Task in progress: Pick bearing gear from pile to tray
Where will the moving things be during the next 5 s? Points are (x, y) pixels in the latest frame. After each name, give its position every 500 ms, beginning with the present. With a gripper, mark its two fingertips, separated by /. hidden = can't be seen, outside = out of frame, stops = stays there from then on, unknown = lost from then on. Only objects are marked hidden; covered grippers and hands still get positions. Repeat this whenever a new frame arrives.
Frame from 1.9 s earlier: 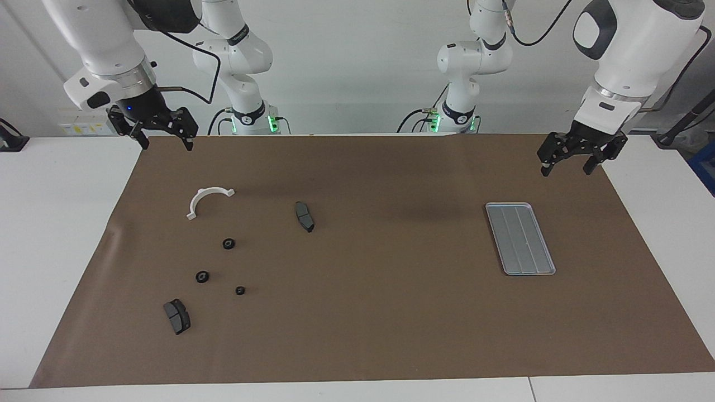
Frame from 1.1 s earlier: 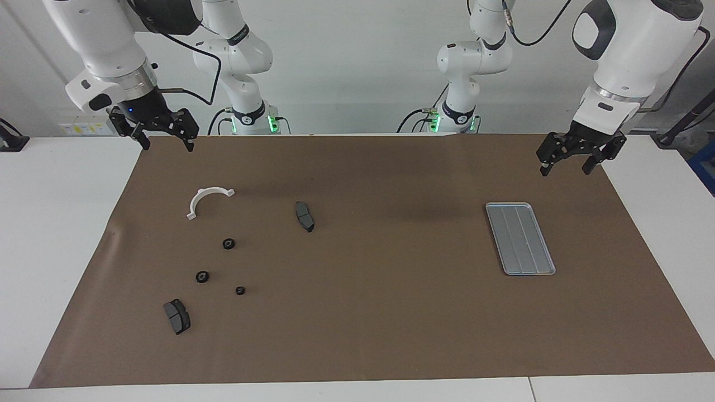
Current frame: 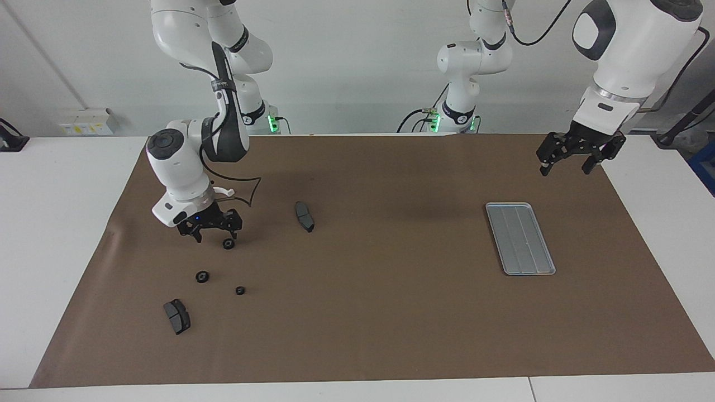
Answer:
black bearing gear: (228, 243) (228, 243) (228, 243) (228, 243) (228, 243) (232, 240) (280, 228) (342, 221) (382, 222) stops
robot's right gripper: (200, 240)/(232, 237) (206, 244)/(238, 240) (212, 245)/(243, 241) (217, 246)/(240, 243) (224, 247)/(235, 245) (225, 244)/(237, 243) (271, 230)/(284, 230) (340, 222)/(352, 223) (377, 224)/(388, 225) (371, 224)/(392, 226) (332, 230)/(364, 235)

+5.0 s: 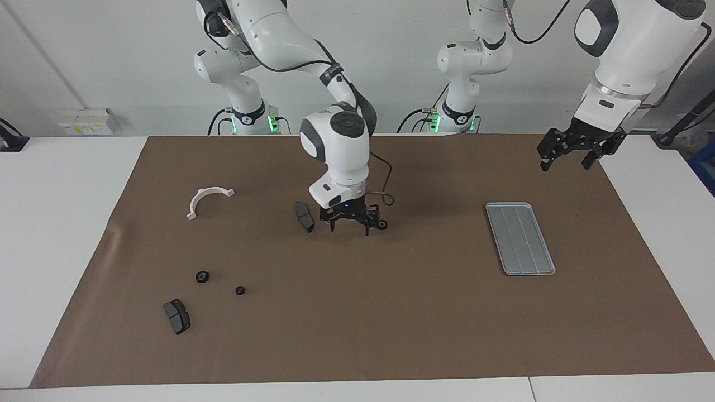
robot's left gripper: (545, 168)/(584, 165) (538, 164)/(575, 162) (514, 172)/(550, 169) (417, 194)/(451, 193) (369, 220)/(401, 218) (367, 244)/(397, 242) (367, 235)/(395, 233) (368, 233)/(396, 231) (371, 231)/(391, 230) (376, 230)/(387, 229) (379, 230)/(388, 229)
robot's right gripper: (332, 230)/(364, 235) (239, 254)/(275, 255) (214, 278)/(249, 273) (220, 295)/(254, 289) (227, 296)/(252, 292) (229, 296)/(251, 292) (235, 296)/(245, 294) stops

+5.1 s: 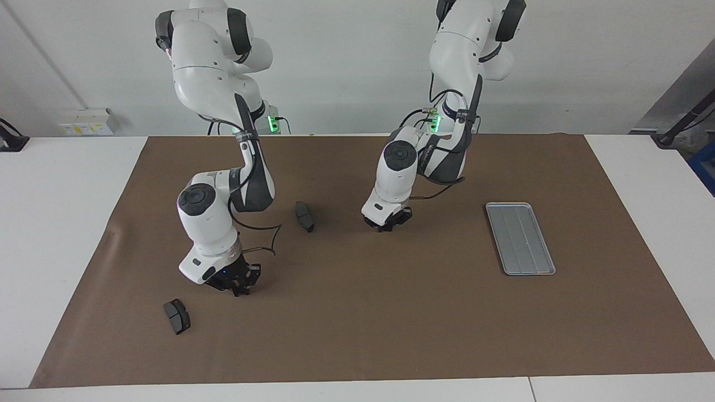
black bearing gear: hidden (458, 231) (496, 233) (513, 240) stops
small black bearing gear: (240, 290) (280, 279) (328, 262) (373, 239) (378, 241) stops
robot's left gripper: (383, 231)/(392, 230) (456, 237)/(466, 237) (508, 243)/(517, 244) (515, 247)/(524, 247) (504, 247)/(534, 249) (454, 249)/(484, 247) (396, 242)/(426, 238) (370, 241)/(400, 238) (364, 238)/(385, 237) (365, 238)/(381, 238) (372, 239)/(378, 239)
robot's right gripper: (236, 294)/(245, 292) (278, 283)/(286, 283) (356, 251)/(363, 251) (374, 243)/(382, 244) (358, 246)/(383, 249) (272, 253)/(308, 256) (195, 267)/(231, 261) (179, 276)/(212, 265) (186, 282)/(219, 271) (189, 282)/(218, 273) (193, 282)/(213, 276)

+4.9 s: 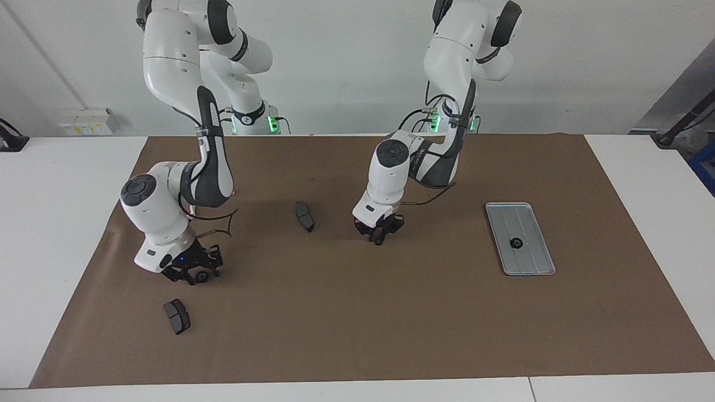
small black bearing gear: (378, 241) (392, 246) (448, 251) (528, 242) stops
black bearing gear: (202, 277) (202, 277) (209, 276) (276, 252) (354, 234) (368, 237) (374, 245) stops
robot's left gripper: (372, 239)/(378, 239) (387, 243)/(393, 242) (467, 247)/(473, 247) (527, 239)/(534, 241) (530, 234)/(537, 237) (520, 230)/(550, 241) (468, 238)/(499, 239) (418, 239)/(446, 232) (379, 246)/(406, 236) (365, 248)/(392, 239) (360, 248)/(385, 240)
robot's right gripper: (192, 282)/(214, 275) (196, 282)/(208, 278) (213, 277)/(225, 274) (275, 254)/(288, 254) (348, 238)/(360, 239) (369, 246)/(380, 248) (360, 245)/(387, 248) (308, 258)/(341, 262) (236, 250)/(273, 254) (193, 226)/(232, 230) (148, 189)/(187, 192)

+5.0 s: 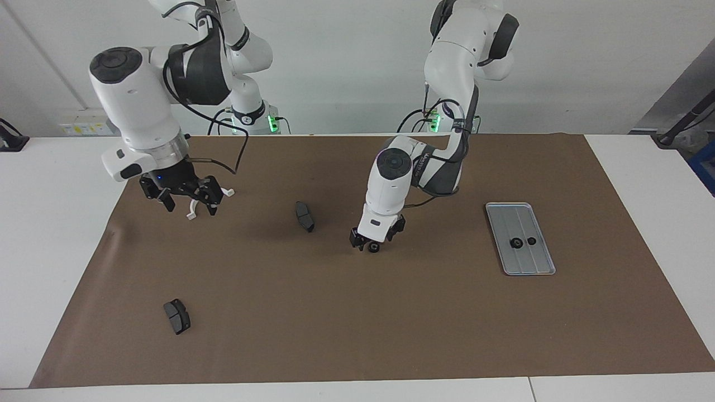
black bearing gear: (374, 247) (374, 247) (374, 247) (374, 247) (417, 250) (488, 240) (514, 224) stops
robot's left gripper: (360, 248)/(385, 240) (359, 247)/(381, 239) (361, 245)/(376, 240) (366, 245)/(374, 242) (407, 247)/(417, 245) (481, 234)/(490, 234) (509, 219)/(518, 221) (507, 221)/(518, 223) (507, 215)/(539, 223) (527, 182)/(566, 189) (516, 150)/(558, 155)
robot's right gripper: (148, 189)/(187, 192) (123, 173)/(163, 175) (132, 150)/(173, 151) (137, 147)/(177, 147) stops

